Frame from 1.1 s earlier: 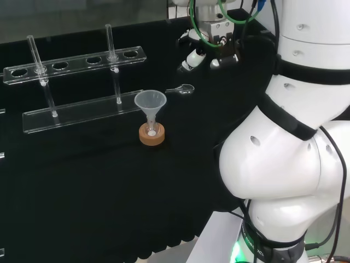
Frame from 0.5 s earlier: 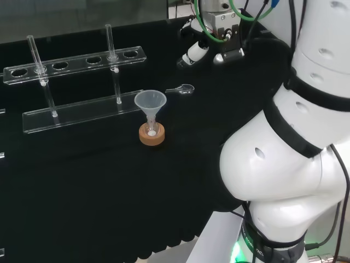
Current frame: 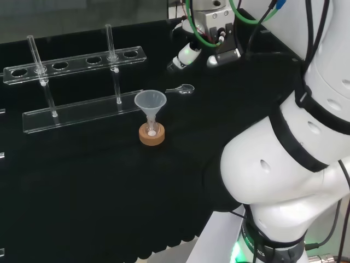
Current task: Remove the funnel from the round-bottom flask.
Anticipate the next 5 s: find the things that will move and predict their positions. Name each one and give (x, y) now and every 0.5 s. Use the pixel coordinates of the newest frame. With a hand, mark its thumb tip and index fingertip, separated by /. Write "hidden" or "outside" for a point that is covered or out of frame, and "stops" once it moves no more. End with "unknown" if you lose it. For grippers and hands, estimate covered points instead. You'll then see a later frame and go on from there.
translucent plastic funnel: (150, 104) (150, 104) (150, 104) (150, 104) (150, 104) (150, 104) (150, 104) (150, 104) (150, 102) (151, 99) (152, 92)
robot hand: (170, 69)/(208, 65) (157, 83)/(194, 75) (144, 97)/(181, 85) (139, 108)/(171, 95) (139, 112)/(169, 101) (139, 117)/(168, 104) (141, 120)/(170, 107) (143, 122)/(165, 110) (143, 119)/(162, 109) (142, 114)/(162, 106) (144, 108)/(164, 100)

